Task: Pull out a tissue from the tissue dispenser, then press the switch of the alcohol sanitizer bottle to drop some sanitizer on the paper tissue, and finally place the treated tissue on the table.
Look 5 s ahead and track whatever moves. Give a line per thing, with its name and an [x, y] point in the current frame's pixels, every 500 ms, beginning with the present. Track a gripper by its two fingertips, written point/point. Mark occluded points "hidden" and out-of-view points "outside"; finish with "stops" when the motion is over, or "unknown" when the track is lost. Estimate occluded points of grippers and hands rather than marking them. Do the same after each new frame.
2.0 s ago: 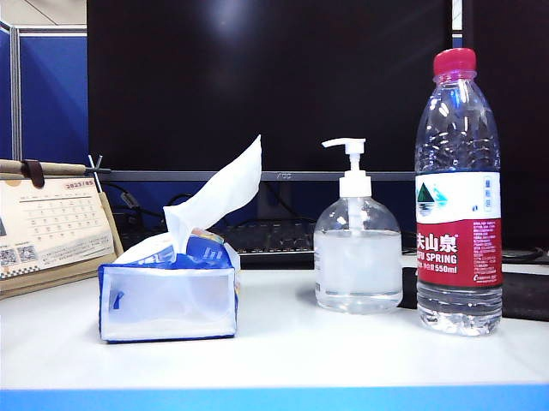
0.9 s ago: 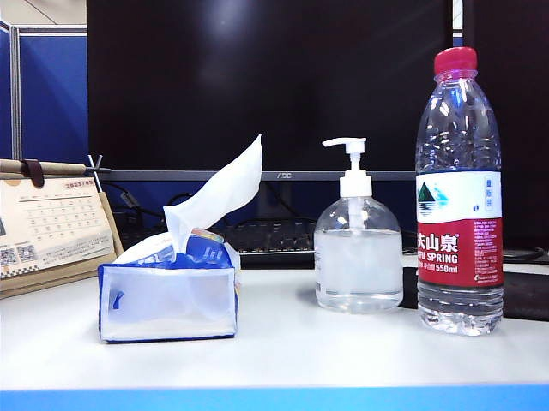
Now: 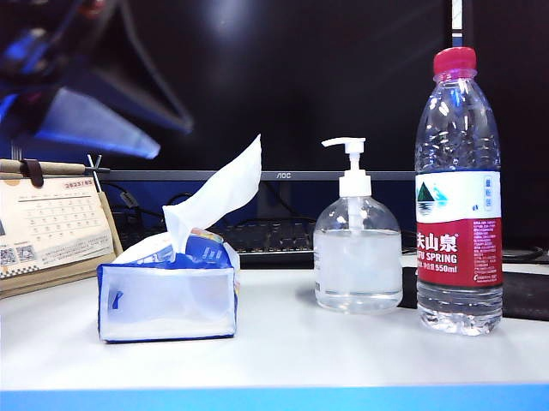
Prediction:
white paper tissue: [214, 193] [214, 193] [214, 193] [214, 193] [218, 190] [215, 187] [201, 169] [218, 106] [254, 84] [253, 128] [288, 144]
robot's left gripper: [168, 150]/[200, 124] [176, 191]/[217, 172] [161, 180]/[224, 173] [177, 203]/[240, 215] [173, 234]/[237, 255] [173, 228]/[235, 243] [213, 227]/[214, 227] [235, 100]/[235, 100] outside [267, 97]/[267, 96] [306, 134]/[307, 133]

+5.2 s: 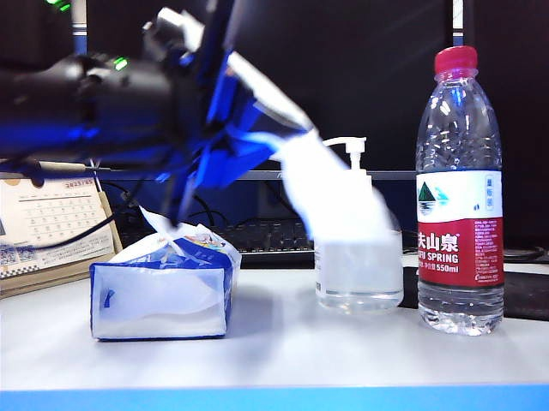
white paper tissue: [298, 149] [310, 176] [316, 206] [322, 199] [327, 196] [328, 194] [328, 191] [328, 191] [326, 190] [313, 189] [316, 189]
water bottle with red label: [458, 197] [458, 197] [458, 197] [457, 196] [457, 195] [454, 195] [455, 194] [459, 194] [456, 193] [452, 194] [440, 195]
robot's left gripper: [317, 126]/[318, 125] [304, 154]/[305, 153] [317, 185]/[317, 184] [325, 169]/[326, 168] [329, 160]/[329, 159] [330, 158]/[331, 157] [330, 154]/[331, 153] [331, 154]/[331, 152] [328, 154]/[328, 153] [313, 157]/[313, 155] [314, 156]/[314, 155]
robot's right gripper: outside outside outside/[406, 14] [373, 28]/[376, 33] [354, 35]/[356, 39] [364, 113]/[367, 116] [414, 152]/[417, 153] [406, 153]/[409, 154] [379, 125]/[381, 127] [369, 95]/[371, 97] [342, 110]/[344, 112]

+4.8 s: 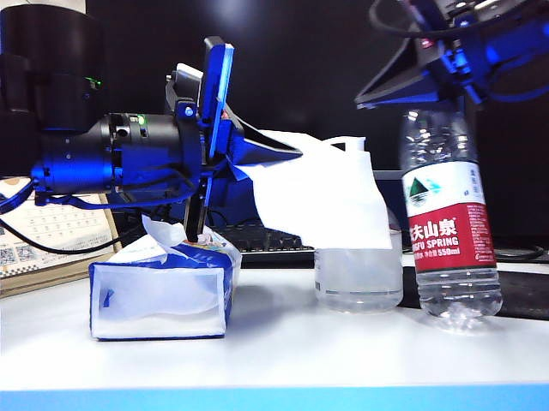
white paper tissue: [316, 189] [316, 189] [316, 188] [316, 187] [315, 187] [313, 186] [311, 185] [305, 186] [306, 190] [308, 194] [305, 195]
water bottle with red label: [446, 195] [432, 195] [431, 195] [431, 196] [431, 197] [433, 202] [445, 199] [456, 194] [448, 195] [440, 196] [438, 208]
robot's left gripper: [313, 156]/[314, 155] [314, 156]/[315, 155] [314, 156]/[314, 155] [314, 155]/[315, 154] [314, 152]/[314, 151] [314, 151]/[314, 150] [314, 151]/[314, 150] [298, 163]/[299, 162] [306, 154]/[306, 153] [310, 157]/[310, 156] [311, 156]/[311, 155]
robot's right gripper: [356, 94]/[358, 97] [344, 113]/[346, 116] [344, 117]/[347, 119] [342, 128]/[344, 130] [341, 132]/[344, 134] [342, 143]/[345, 145] [342, 144]/[345, 146] [350, 88]/[352, 90] [346, 111]/[348, 113] [343, 127]/[346, 129] [339, 136]/[341, 138]

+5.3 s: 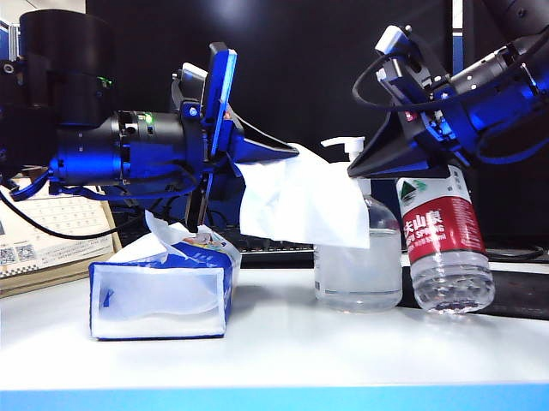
water bottle with red label: [437, 214] [444, 267] [456, 273] stops
robot's right gripper: [342, 171]/[345, 173] [343, 97]/[345, 99] [343, 108]/[345, 110] [341, 127]/[344, 129] [339, 141]/[341, 142] [339, 154]/[341, 156] [337, 51]/[339, 53] [338, 88]/[341, 90] [339, 125]/[341, 127] [337, 138]/[339, 139] [339, 148]/[341, 150]

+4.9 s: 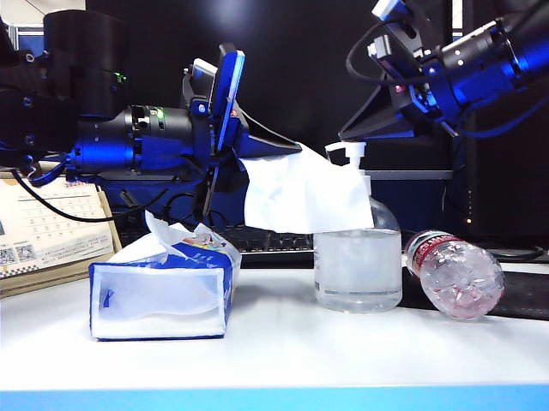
white paper tissue: [305, 189] [305, 189] [303, 181] [281, 143] [219, 55] [129, 33] [31, 77] [8, 198] [11, 276] [13, 318] [16, 320]
robot's left gripper: [315, 152]/[316, 151] [315, 152]/[316, 151] [315, 149]/[315, 148] [304, 116]/[304, 115] [217, 19]/[217, 18] outside outside outside outside outside outside
robot's right gripper: [338, 147]/[341, 149] [337, 144]/[339, 145] [345, 54]/[349, 58] outside outside outside outside [506, 50]/[510, 53] [503, 32]/[507, 36] [499, 30]/[503, 34] [497, 37]/[500, 41]

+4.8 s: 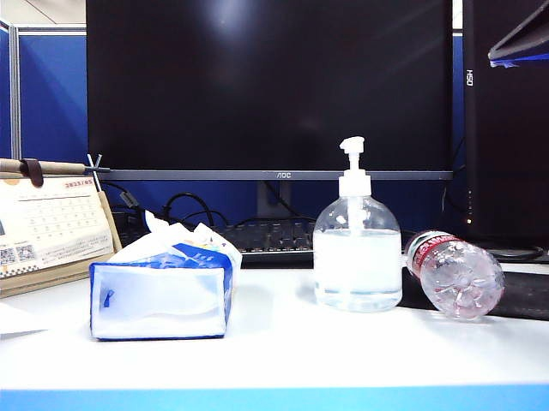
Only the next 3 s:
white paper tissue: [14, 319] [21, 322] stops
robot's right gripper: [498, 38]/[501, 42] [495, 36]/[498, 40] [492, 32]/[495, 37] [522, 66]/[526, 69] outside outside outside

